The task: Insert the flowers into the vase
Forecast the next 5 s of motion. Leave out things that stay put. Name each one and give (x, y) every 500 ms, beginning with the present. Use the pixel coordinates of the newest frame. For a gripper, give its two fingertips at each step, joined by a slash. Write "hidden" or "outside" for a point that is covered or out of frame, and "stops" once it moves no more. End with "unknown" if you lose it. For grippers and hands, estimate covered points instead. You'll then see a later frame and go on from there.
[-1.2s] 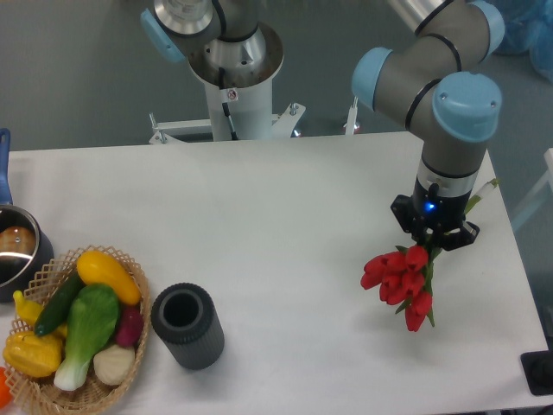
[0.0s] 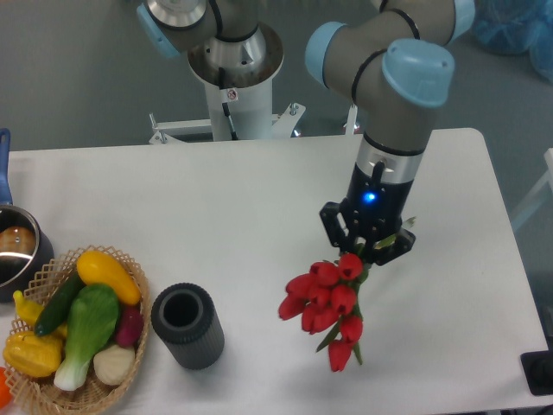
red tulip bouquet: (334, 299) (270, 292) (217, 251) (207, 227) (189, 229) (170, 248) (163, 261) (162, 268) (161, 267) (162, 270) (162, 286)
gripper: (351, 275)/(351, 275) (289, 273)/(289, 273) (234, 239)/(234, 239) (214, 212)/(214, 212) (195, 234)/(195, 234) (186, 254)/(186, 254) (175, 264)/(175, 264) (178, 272)/(178, 272) (177, 269)/(177, 269) (177, 270)/(177, 270) (179, 284)/(179, 284)

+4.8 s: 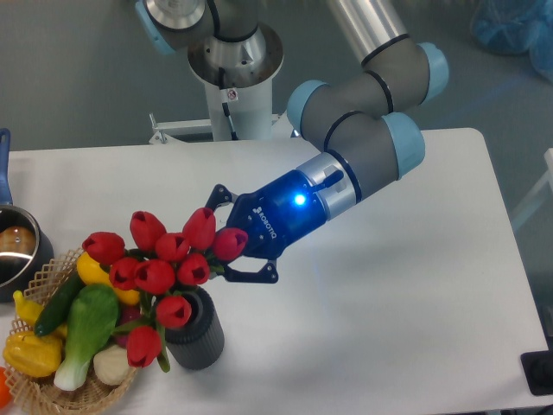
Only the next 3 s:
red tulip bouquet: (163, 275) (160, 300) (158, 309) (170, 310) (179, 308) (183, 305) (183, 303)
dark ribbed cylindrical vase: (188, 327) (188, 327) (190, 327) (192, 326) (200, 324) stops
gripper: (180, 275)/(180, 275) (178, 297)/(178, 297) (171, 306)/(171, 306) (190, 306)/(190, 306) (206, 317)/(192, 297) (233, 322)/(199, 275) (267, 311)/(228, 266)

